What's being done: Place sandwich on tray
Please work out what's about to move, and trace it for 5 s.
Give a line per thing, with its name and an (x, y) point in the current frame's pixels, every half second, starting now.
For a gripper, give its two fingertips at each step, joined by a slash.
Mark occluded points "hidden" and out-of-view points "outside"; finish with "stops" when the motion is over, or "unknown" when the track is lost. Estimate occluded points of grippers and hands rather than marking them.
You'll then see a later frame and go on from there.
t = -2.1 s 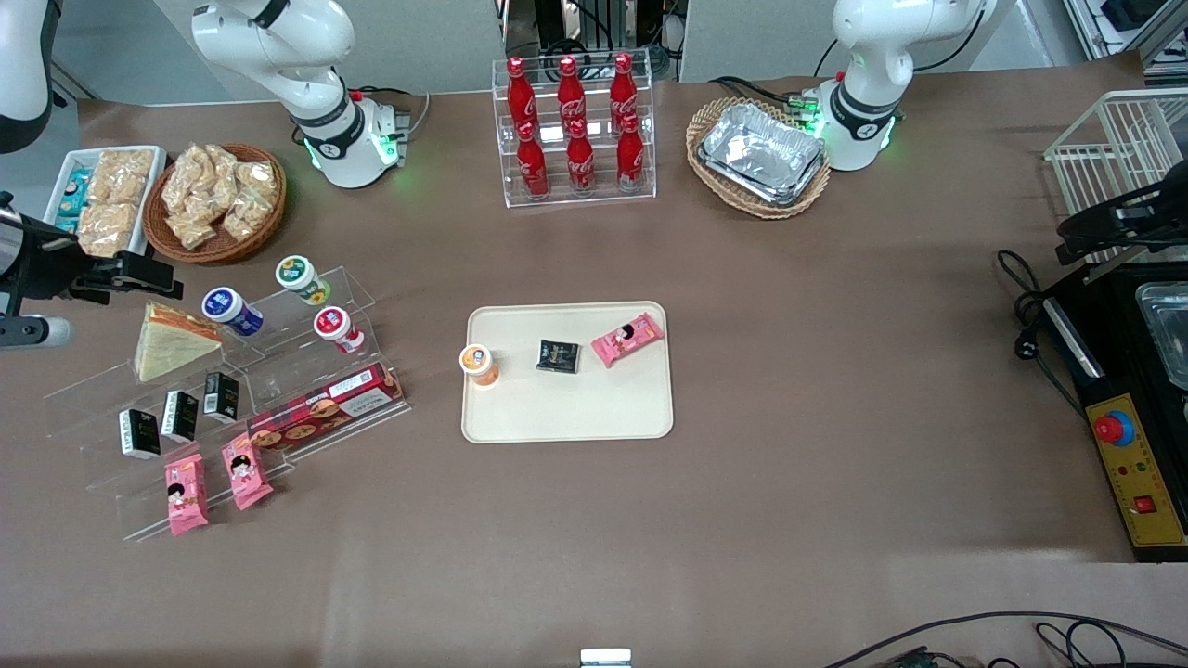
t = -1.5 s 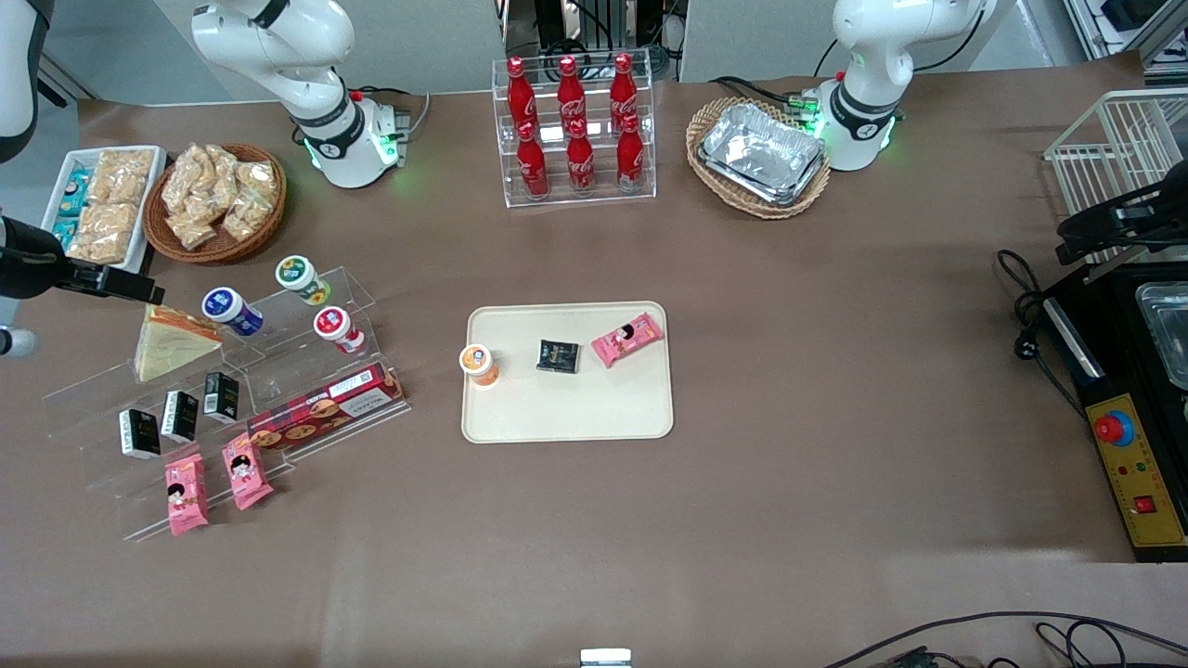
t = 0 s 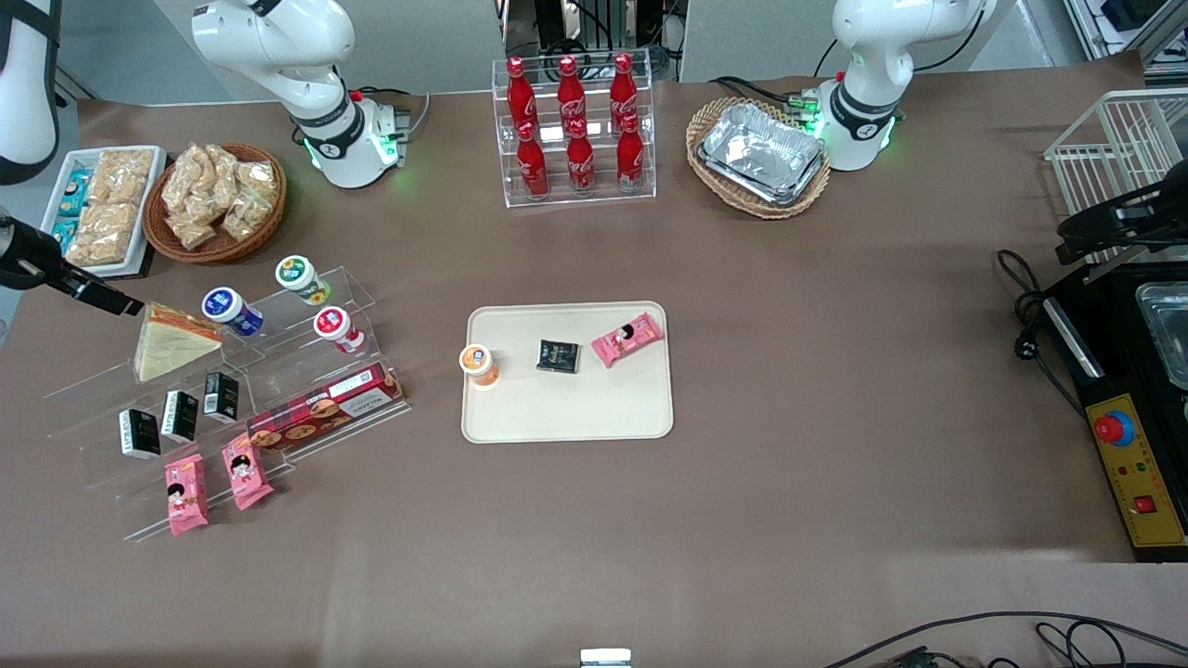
triangular wrapped sandwich: (175, 340) (175, 340) (175, 340) (175, 340) (175, 340) (175, 340) (172, 334) (170, 326) (168, 319) (221, 318) (289, 319)
black two-finger gripper: (141, 310)/(136, 306) (155, 322)/(149, 320) (161, 330)/(156, 325) (166, 339)/(161, 331) (175, 346)/(167, 335) (180, 347)/(170, 337) (176, 340)/(167, 331) (170, 332)/(162, 322) (165, 325)/(157, 314) (216, 325)/(209, 312) (284, 328)/(276, 312)

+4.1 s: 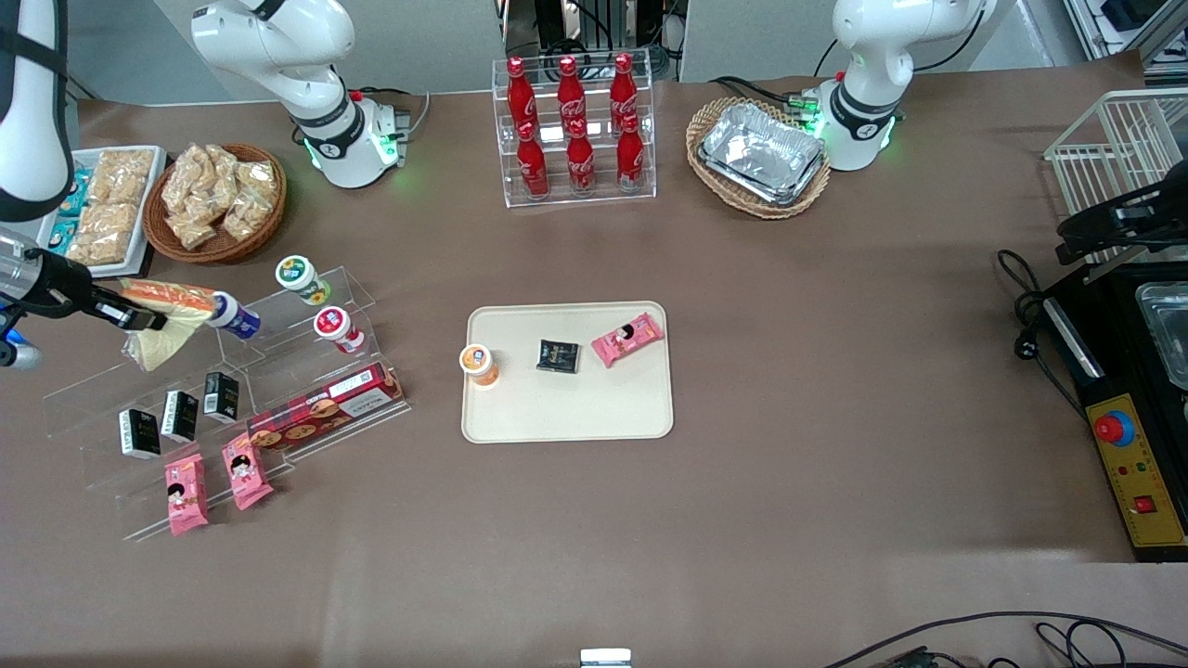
triangular wrapped sandwich: (167, 317) (236, 318) (304, 320) (388, 340) (472, 360) (520, 379) (548, 392) (558, 397) stops
black two-finger gripper: (163, 323)/(156, 312) (231, 326)/(223, 312) (299, 329)/(291, 312) (374, 355)/(374, 337) (449, 381)/(457, 361) (499, 397)/(506, 375) (532, 407)/(535, 384) (542, 411)/(546, 388) (548, 422)/(549, 388) (552, 431)/(549, 388) (547, 434)/(543, 384)

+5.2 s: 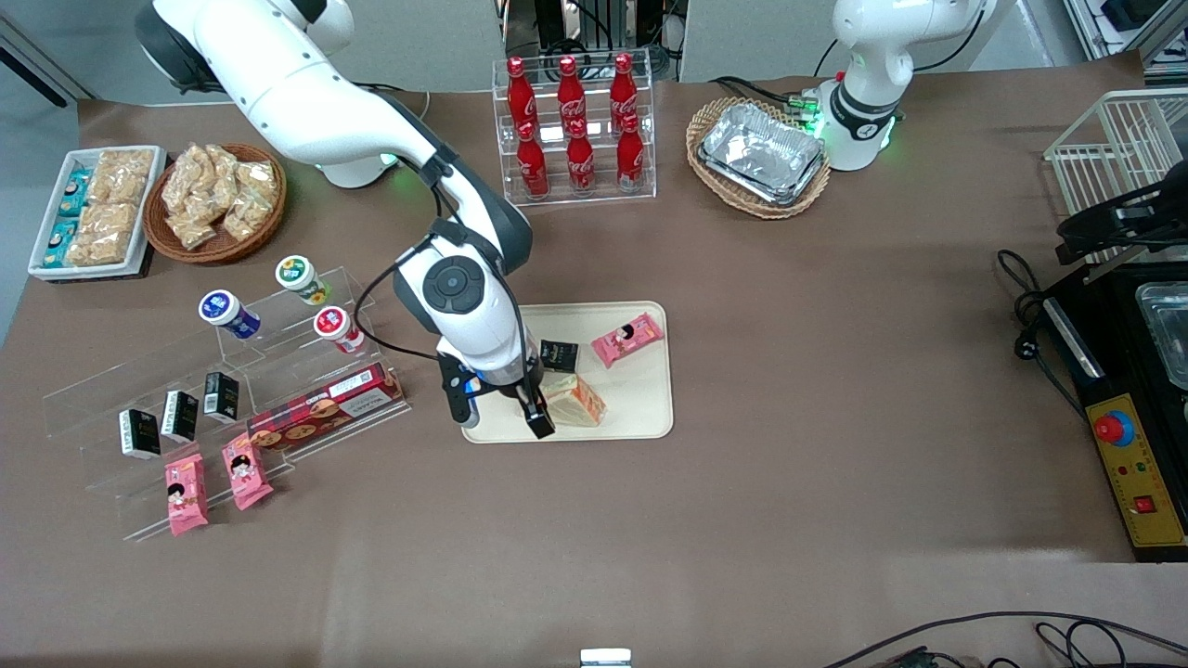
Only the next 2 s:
black two-finger gripper: (544, 434)/(540, 382) (506, 408)/(524, 370) (434, 373)/(485, 352) (364, 358)/(396, 333) (295, 342)/(307, 315)

